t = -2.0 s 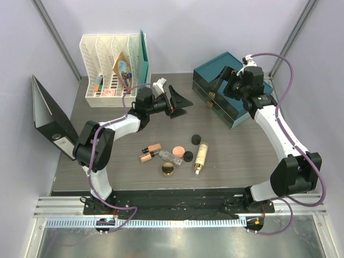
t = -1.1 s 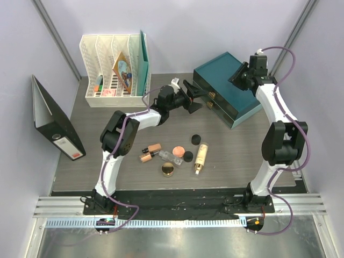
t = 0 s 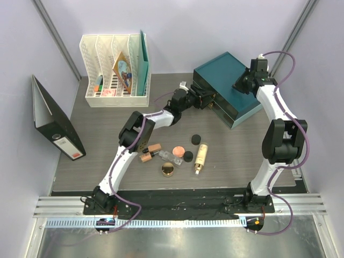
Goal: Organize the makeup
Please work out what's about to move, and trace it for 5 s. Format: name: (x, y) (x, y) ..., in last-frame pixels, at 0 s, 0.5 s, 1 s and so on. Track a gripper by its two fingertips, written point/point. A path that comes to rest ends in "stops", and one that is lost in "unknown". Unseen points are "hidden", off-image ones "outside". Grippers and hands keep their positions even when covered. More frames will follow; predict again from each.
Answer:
smoky transparent upper drawer: (227, 88) (227, 88) (216, 95) (211, 98) stops
cream tube with gold pump: (201, 157) (201, 157) (201, 157) (201, 157) (201, 157) (201, 157) (201, 157) (201, 157) (202, 158) (204, 152) (209, 130)
robot's left gripper: (213, 99)/(214, 93) (214, 97)/(214, 95) (202, 104)/(203, 101) (195, 108)/(196, 106) (191, 113)/(197, 101) (187, 112)/(202, 109) (191, 153)/(208, 162) (194, 155)/(208, 166) (201, 160)/(207, 165) (196, 163)/(201, 168) (209, 128)/(216, 133)

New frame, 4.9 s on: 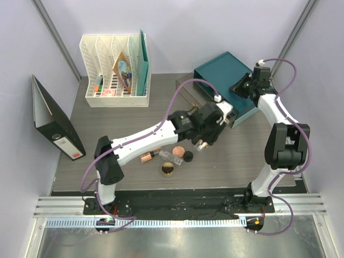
cream tube with gold pump: (209, 134) (212, 97) (218, 103) (218, 100) (221, 103) (223, 102) stops
robot's left gripper: (209, 133)/(215, 138) (211, 102)/(218, 101) (217, 106)/(223, 103) (218, 102)/(224, 99) (217, 105)/(226, 99) (213, 102)/(224, 96) (176, 109)/(194, 112) (144, 138)/(162, 145) (140, 153)/(152, 158) (143, 157)/(153, 161) (143, 159)/(149, 161)

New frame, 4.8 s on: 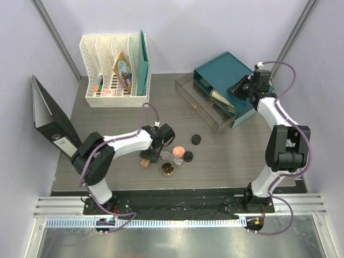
glass foundation bottle: (147, 160) (157, 140) (191, 117) (212, 105) (218, 109) (218, 115) stops
peach foundation tube with black cap: hidden (150, 146) (150, 146) (150, 146) (150, 146) (150, 146) (150, 146) (150, 146) (149, 145) (152, 142) (166, 119)
robot's left gripper: (145, 158)/(150, 160) (156, 137)/(162, 139) (195, 106)/(201, 107) (212, 102)/(218, 101) (216, 106)/(223, 104) (209, 102)/(220, 101) (160, 108)/(175, 117) (152, 135)/(163, 146) (148, 138)/(158, 146) (150, 141)/(154, 144) (166, 109)/(171, 112)

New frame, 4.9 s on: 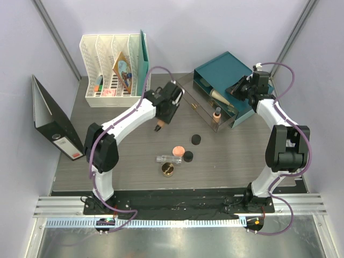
glass foundation bottle: (217, 116) (217, 116) (217, 116) (217, 116) (217, 116) (217, 116) (218, 116) (222, 116) (225, 116) stops
peach foundation tube with black cap: (161, 123) (191, 97) (203, 94) (206, 99) (206, 102) hidden hidden hidden hidden hidden hidden
robot's left gripper: (162, 118)/(166, 121) (186, 91)/(191, 91) (203, 91)/(207, 90) (203, 88)/(213, 85) (205, 92)/(218, 94) (215, 109)/(227, 117) (215, 112)/(222, 116) (216, 107)/(216, 107) (211, 106)/(222, 110) (223, 108)/(235, 114) (223, 108)/(235, 115)

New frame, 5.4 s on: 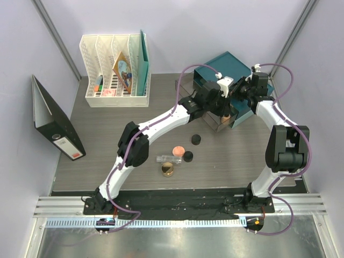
glass foundation bottle: (226, 116) (222, 112) (213, 111) stops
clear plastic bottle: (169, 159) (169, 159) (169, 159) (169, 159) (169, 159) (169, 159) (168, 157) (172, 140) (190, 104) (201, 84) (201, 84)
robot's left gripper: (228, 110)/(231, 111) (220, 102)/(223, 103) (211, 101)/(222, 102) (181, 103)/(193, 112) (168, 143)/(173, 155) (172, 154)/(176, 165) (172, 158)/(173, 161) (173, 145)/(176, 150) (196, 99)/(201, 104) (200, 74)/(206, 74) (198, 78)/(204, 76)

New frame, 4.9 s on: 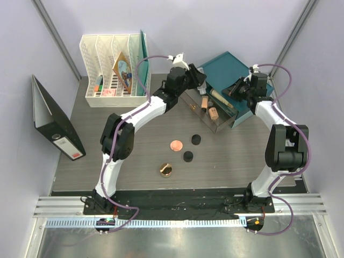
smoky transparent upper drawer: (210, 100) (210, 100) (210, 100) (210, 100) (212, 98) (219, 94) (226, 89) stops
glass foundation bottle: (213, 111) (213, 111) (213, 111) (213, 111) (214, 110) (220, 107) (228, 104) stops
clear plastic bottle: (201, 81) (199, 94) (199, 93) (199, 93) (201, 91) (204, 90) hidden hidden hidden hidden hidden
robot's left gripper: (199, 77)/(204, 75) (196, 81)/(207, 77) (197, 82)/(197, 82) (184, 112)/(184, 112) (196, 111)/(196, 111) (212, 106)/(212, 106) (223, 103)/(223, 103) (222, 105)/(223, 105) (206, 104)/(212, 100) (206, 111)/(210, 101) (204, 111)/(206, 102)

